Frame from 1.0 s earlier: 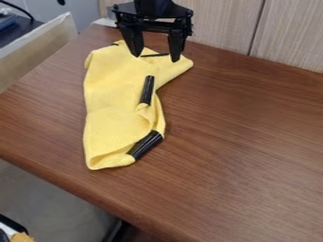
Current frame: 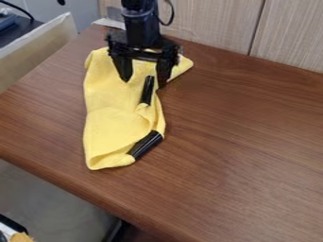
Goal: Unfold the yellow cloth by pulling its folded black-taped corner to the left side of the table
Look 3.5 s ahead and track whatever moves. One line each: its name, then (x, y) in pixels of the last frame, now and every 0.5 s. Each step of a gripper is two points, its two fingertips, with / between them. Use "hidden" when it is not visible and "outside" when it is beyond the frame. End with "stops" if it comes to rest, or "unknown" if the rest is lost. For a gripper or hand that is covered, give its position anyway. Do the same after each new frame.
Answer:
yellow cloth with black tape: (126, 101) (126, 101) (126, 101) (125, 99) (121, 98) (111, 95) (101, 96) (98, 98)
black robot gripper: (126, 82)/(161, 87) (135, 88)/(147, 90) (139, 89)/(143, 89) (129, 74)/(133, 75) (95, 66)/(99, 65) (38, 73)/(43, 72) (13, 93)/(17, 92) (8, 106)/(13, 105)

